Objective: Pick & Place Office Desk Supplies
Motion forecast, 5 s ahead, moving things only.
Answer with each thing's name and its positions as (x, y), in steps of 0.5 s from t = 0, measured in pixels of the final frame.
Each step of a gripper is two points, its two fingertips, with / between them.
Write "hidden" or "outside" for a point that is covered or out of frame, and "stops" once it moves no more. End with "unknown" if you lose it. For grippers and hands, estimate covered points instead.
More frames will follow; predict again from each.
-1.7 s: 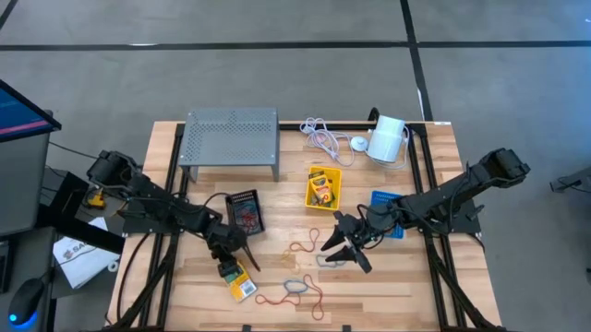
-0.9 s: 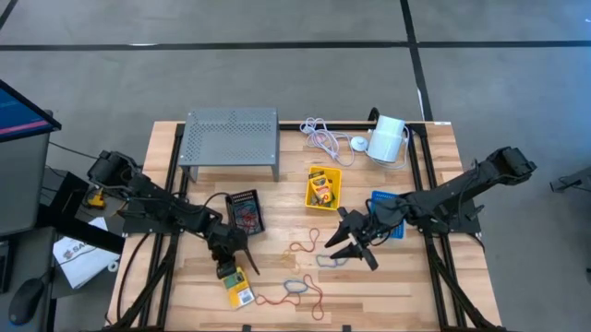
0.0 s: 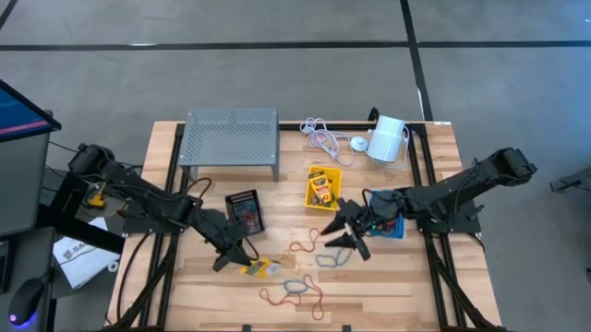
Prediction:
yellow crayon box: (260, 267) (269, 254) (277, 241) (276, 244) (276, 243) (275, 243) (274, 244) (275, 246) (276, 247) (292, 225) (308, 203)
robot's left gripper: (251, 265)/(251, 265) (266, 248)/(266, 248) (266, 245)/(266, 245) (265, 246)/(265, 246) (265, 246)/(265, 246) (265, 247)/(265, 247) (266, 247)/(266, 247) (266, 247)/(266, 247) (269, 242)/(268, 245) (268, 225)/(265, 234) (267, 204)/(266, 212)
robot's right gripper: (324, 245)/(321, 235) (317, 236)/(312, 224) (299, 245)/(295, 233) (288, 253)/(284, 240) (281, 248)/(277, 235) (278, 245)/(274, 232) (277, 245)/(273, 234) (278, 251)/(278, 250) (280, 253)/(279, 252) (287, 235)/(286, 234) (312, 195)/(312, 193)

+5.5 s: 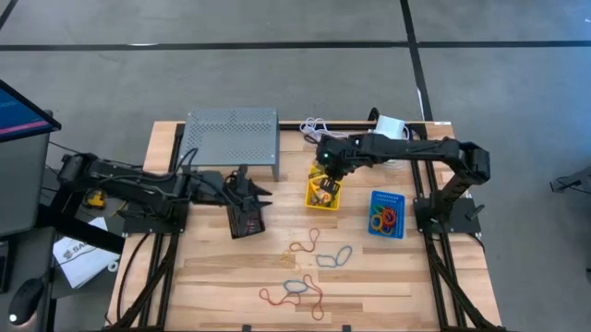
robot's left gripper: (273, 194)/(273, 202) (273, 191)/(273, 198) (272, 191)/(273, 199) (272, 193)/(272, 200) (272, 193)/(272, 200) (272, 193)/(272, 200) (272, 193)/(272, 200) (271, 193)/(272, 200) (272, 194)/(272, 202) (273, 200)/(272, 208) (286, 228)/(285, 235)
robot's right gripper: (328, 172)/(329, 171) (323, 177)/(323, 176) (320, 180)/(320, 179) (322, 181)/(323, 180) (324, 182)/(325, 181) (320, 187)/(322, 185) (314, 191)/(321, 183) (311, 189)/(317, 180) (327, 193)/(332, 183) (355, 215)/(355, 207) (348, 217)/(348, 210)

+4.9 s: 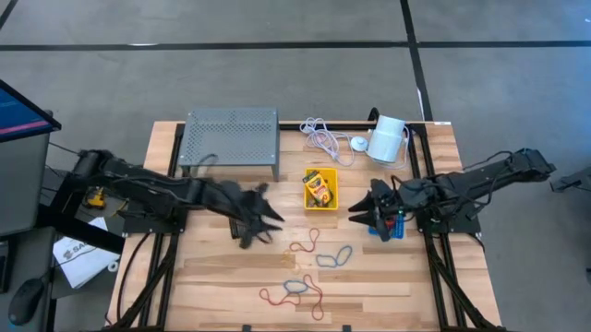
yellow rubber band: (290, 260) (290, 260) (290, 260) (290, 260) (290, 260) (289, 258) hidden hidden hidden (248, 220) (248, 220)
robot's left gripper: (285, 222)/(283, 230) (287, 243)/(285, 249) (287, 252)/(287, 259) (289, 250)/(289, 256) (288, 249)/(288, 255) (287, 251)/(287, 251) (286, 246)/(286, 246) (268, 224)/(268, 224) (247, 209)/(247, 209) stops
robot's right gripper: (348, 218)/(348, 211) (348, 221)/(348, 214) (343, 224)/(343, 217) (342, 229)/(342, 221) stops

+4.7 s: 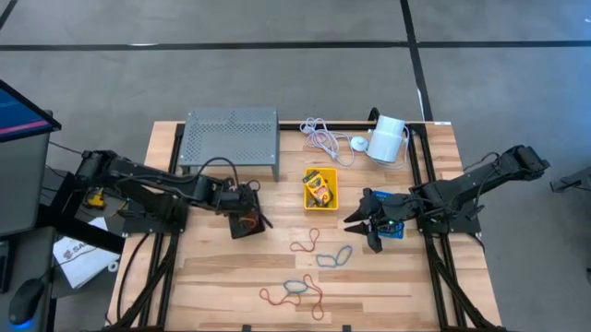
red rubber band: (306, 242) (306, 242) (306, 242) (306, 242) (306, 242) (306, 242) (306, 242) (306, 242) (296, 236) (285, 229) (273, 221)
robot's left gripper: (247, 211)/(247, 211) (248, 211)/(248, 212) (246, 212)/(249, 222) (276, 221)/(276, 233) (290, 234)/(288, 245) (294, 239)/(291, 251) (297, 244)/(294, 255) (297, 246)/(296, 253) (295, 248)/(295, 248) (296, 240)/(296, 240) (276, 221)/(276, 221)

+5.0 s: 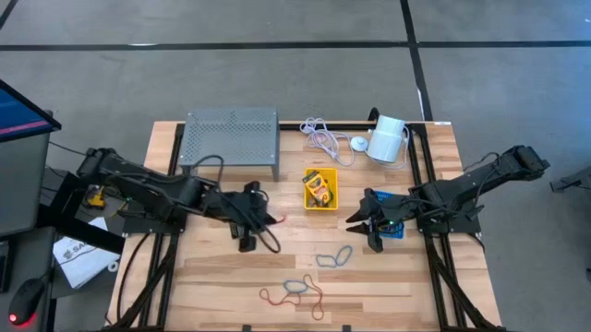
red rubber band: (273, 221) (245, 215) (246, 214) (246, 216) (246, 216) (246, 216) (247, 216) (247, 217) hidden hidden (247, 217)
robot's left gripper: (276, 221)/(276, 221) (249, 207)/(249, 207) (242, 213)/(242, 213) (243, 218)/(243, 218) (243, 218)/(243, 218) (243, 218)/(244, 222) (247, 205)/(250, 218) (245, 205)/(248, 219) (264, 221)/(262, 234) (278, 260)/(273, 273) (285, 270)/(280, 282)

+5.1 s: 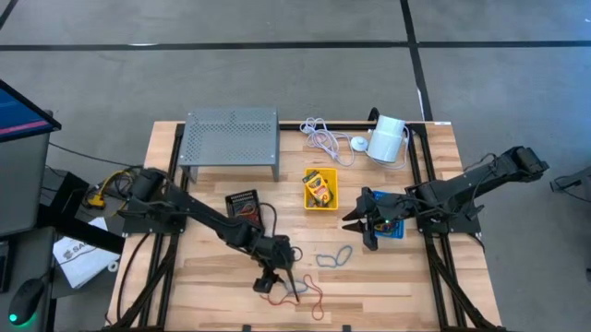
blue rubber band: (295, 287) (295, 287) (295, 286) (294, 282) (287, 265) (270, 236) (255, 213) (249, 214) (248, 216) stops
robot's left gripper: (286, 272)/(282, 284) (292, 272)/(288, 283) (290, 276)/(289, 279) (288, 282)/(288, 282) (287, 261)/(287, 261) (271, 222)/(271, 222) (251, 214)/(251, 214) (241, 213)/(241, 213) (240, 219)/(240, 219) (240, 219)/(241, 222) (253, 222)/(254, 232)
robot's right gripper: (342, 227)/(343, 220) (343, 228)/(343, 221) (343, 231)/(343, 224) (343, 231)/(343, 224) (343, 231)/(343, 224) (342, 231)/(342, 224) (340, 224)/(341, 216) (340, 222)/(341, 215) (340, 217)/(341, 210) stops

